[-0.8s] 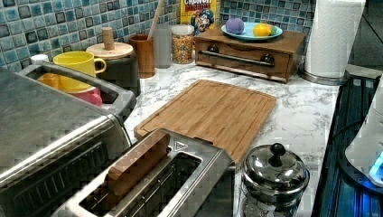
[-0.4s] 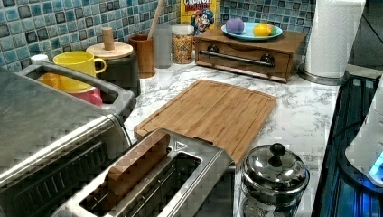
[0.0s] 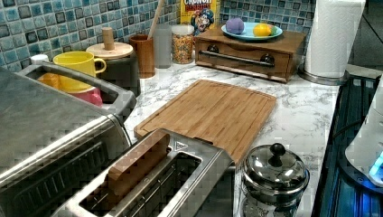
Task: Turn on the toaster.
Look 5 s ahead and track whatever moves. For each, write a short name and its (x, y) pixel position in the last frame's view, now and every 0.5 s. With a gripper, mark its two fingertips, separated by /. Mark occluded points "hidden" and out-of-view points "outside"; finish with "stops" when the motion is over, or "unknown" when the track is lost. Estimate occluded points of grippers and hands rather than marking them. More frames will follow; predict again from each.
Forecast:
black robot gripper: outside (177, 21)/(180, 19) (193, 37)/(195, 36) (201, 48)/(203, 46) (205, 59)/(208, 57) (211, 72)/(213, 70) (216, 85)/(218, 83) (215, 110)/(217, 107) (210, 130)/(213, 127) (205, 136)/(207, 133) (201, 141)/(203, 138)

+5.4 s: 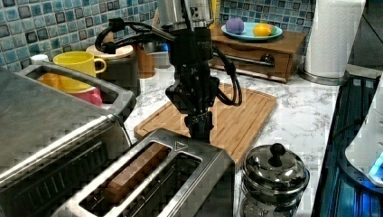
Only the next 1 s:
brown toy bread slice: (138, 179) (135, 189) (135, 189)
black robot gripper: (200, 153)/(202, 150) (197, 165)/(199, 162) (196, 165)/(199, 162)

